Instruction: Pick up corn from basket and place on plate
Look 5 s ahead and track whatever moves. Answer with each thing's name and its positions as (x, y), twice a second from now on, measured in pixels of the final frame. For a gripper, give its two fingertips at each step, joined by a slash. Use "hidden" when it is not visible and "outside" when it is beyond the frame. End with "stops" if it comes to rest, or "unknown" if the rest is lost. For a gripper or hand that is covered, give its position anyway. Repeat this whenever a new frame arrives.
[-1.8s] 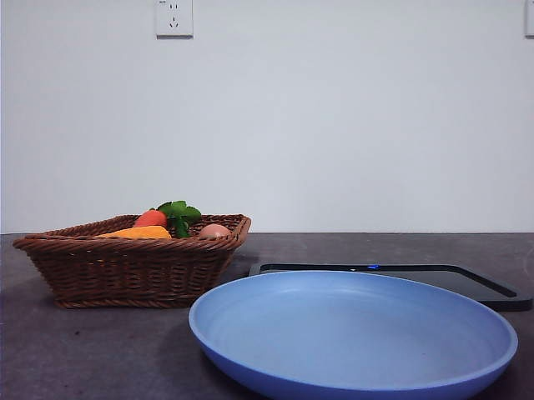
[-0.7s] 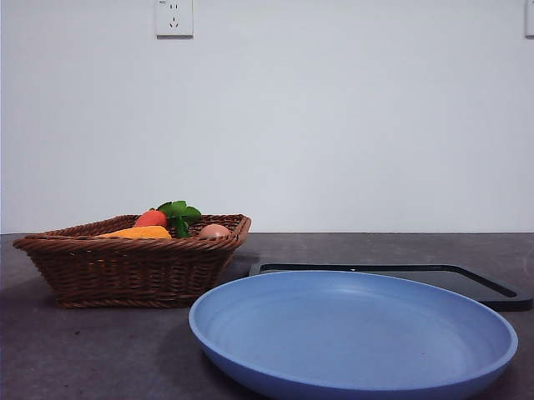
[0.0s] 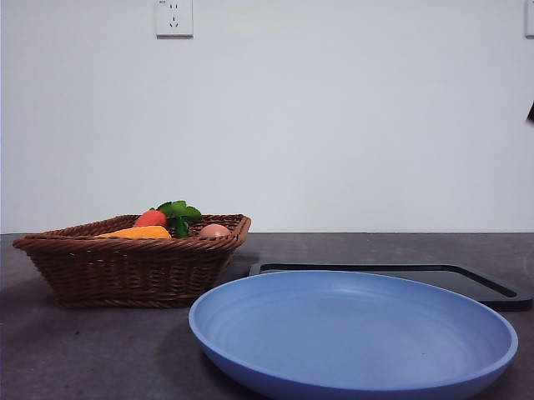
blue plate: (353, 335) (353, 335) (355, 336) (364, 314) (372, 73) (385, 43) (386, 52) (364, 137) (317, 168) (303, 185) (304, 181)
orange-yellow corn cob: (134, 238) (134, 238) (134, 238) (134, 238) (134, 238) (134, 238) (138, 234) (145, 96) (244, 137) (288, 164) (322, 163)
left gripper: outside outside outside (0, 85)/(21, 83) (66, 154)/(119, 152) (111, 230)/(154, 240) (113, 240)/(146, 243) (123, 91)/(175, 104) (220, 138)/(281, 146) (258, 165)/(330, 167) (273, 124)/(341, 101)
right gripper: (528, 121)/(532, 129) (478, 227)/(498, 232) (442, 311)/(469, 315) (456, 277)/(470, 286) (461, 63)/(472, 73) (477, 33)/(488, 43) (479, 37)/(489, 48) (447, 118)/(459, 127) (403, 161)/(414, 168) (389, 177)/(400, 183) (390, 176)/(400, 182)

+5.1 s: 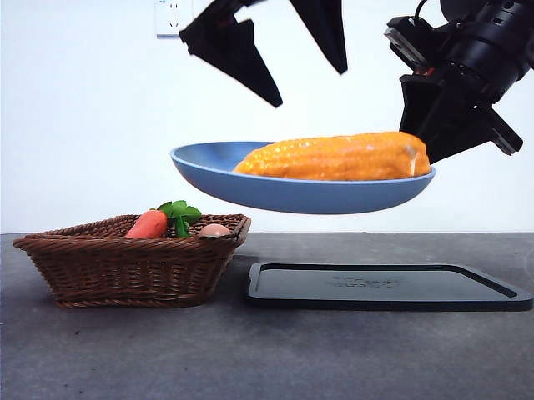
blue plate: (304, 177) (354, 210) (374, 262) (373, 270) stops
orange-yellow corn cob: (334, 159) (375, 201) (387, 257) stops
left gripper: (279, 105)/(343, 72) (271, 48)/(335, 20) (267, 23)/(331, 0) (267, 23)/(331, 0) (265, 24)/(329, 0) (272, 18)/(336, 0) (286, 7)/(348, 0) outside outside outside outside
right gripper: (390, 176)/(400, 182) (432, 202)/(441, 208) (447, 255)/(458, 262) (454, 236)/(475, 244) (490, 102)/(517, 109) outside outside (526, 4)/(532, 8) (517, 3)/(532, 7) outside outside

